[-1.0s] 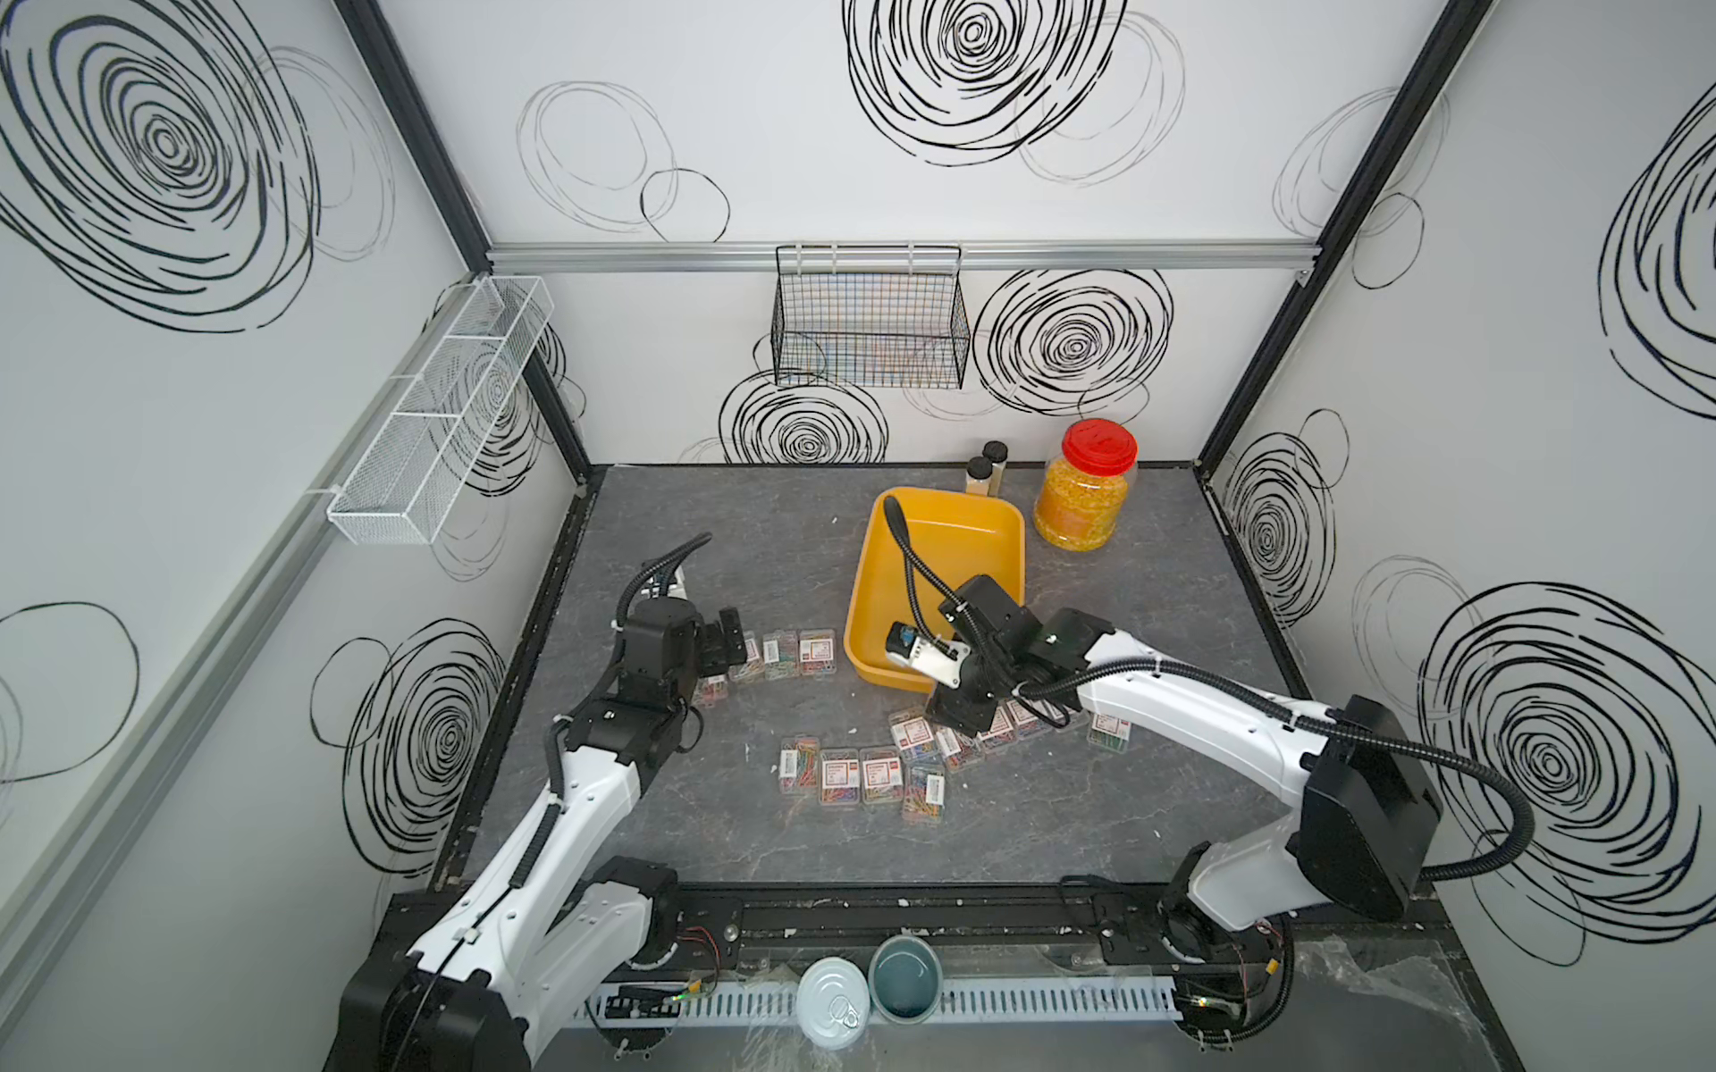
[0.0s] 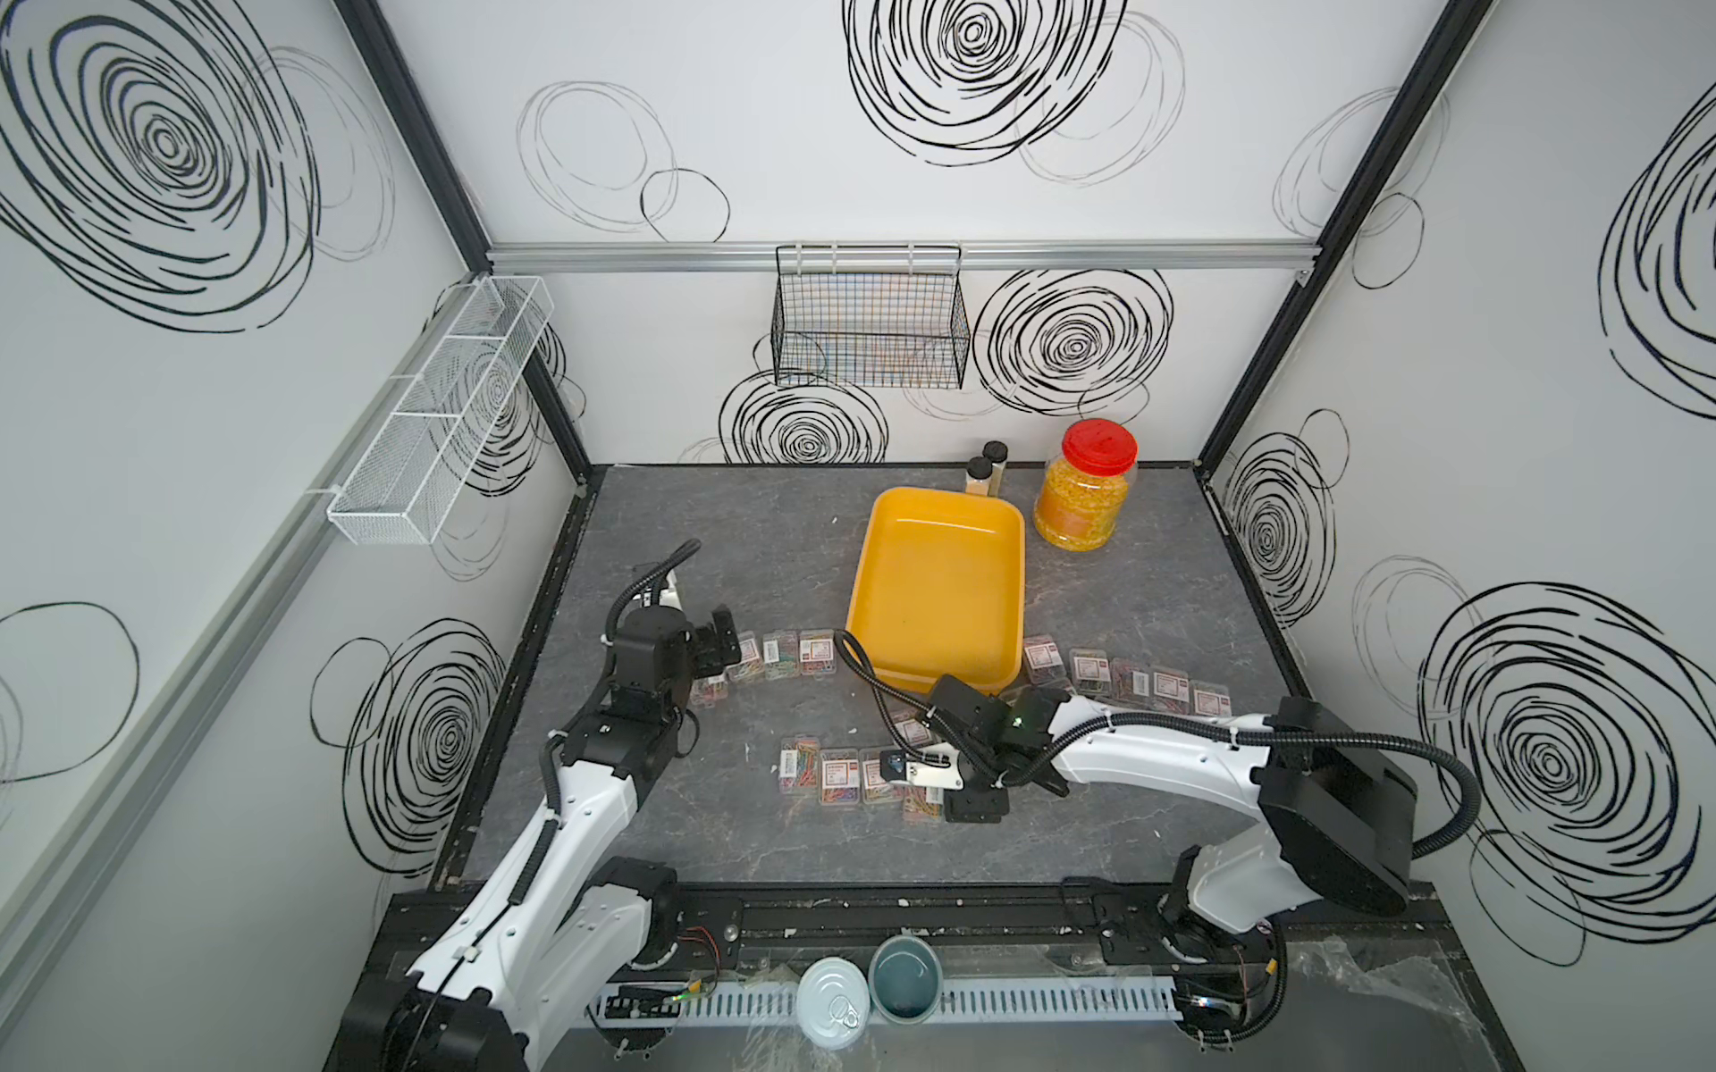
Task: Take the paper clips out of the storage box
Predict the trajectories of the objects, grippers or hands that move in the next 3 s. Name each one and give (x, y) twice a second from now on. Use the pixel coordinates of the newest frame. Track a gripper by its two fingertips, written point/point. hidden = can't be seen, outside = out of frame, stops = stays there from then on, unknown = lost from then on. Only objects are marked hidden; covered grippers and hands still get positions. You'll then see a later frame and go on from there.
left gripper: (721, 611)/(737, 657) (721, 608)/(737, 651) (703, 592)/(724, 635) (684, 592)/(703, 635) (686, 622)/(705, 662) (727, 603)/(737, 643) (727, 619)/(735, 659)
right gripper: (949, 812)/(1003, 812) (944, 815)/(995, 815) (936, 724)/(976, 742) (1032, 560)/(1027, 598) (1110, 614)/(1099, 651) stops

